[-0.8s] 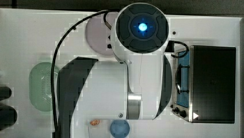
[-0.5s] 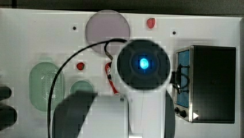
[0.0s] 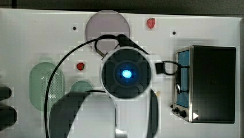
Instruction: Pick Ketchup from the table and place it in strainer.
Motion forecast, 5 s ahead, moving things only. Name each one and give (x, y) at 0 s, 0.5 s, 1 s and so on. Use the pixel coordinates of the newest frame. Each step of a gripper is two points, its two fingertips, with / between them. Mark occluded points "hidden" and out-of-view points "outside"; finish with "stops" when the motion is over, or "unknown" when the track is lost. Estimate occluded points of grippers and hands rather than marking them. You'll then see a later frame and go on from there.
red ketchup bottle: hidden hidden hidden hidden hidden (115, 75) (114, 72) (97, 75) (72, 83) (58, 85) (44, 87)
gripper: (133, 80)/(113, 64) (127, 76)/(107, 72) (125, 74)/(108, 76) (122, 78)/(106, 81) (120, 81)/(108, 83) (121, 79)/(111, 81) (123, 76)/(110, 78) (107, 76)/(93, 78) (71, 89)/(58, 90) (46, 93)/(33, 94) (46, 94)/(33, 93)

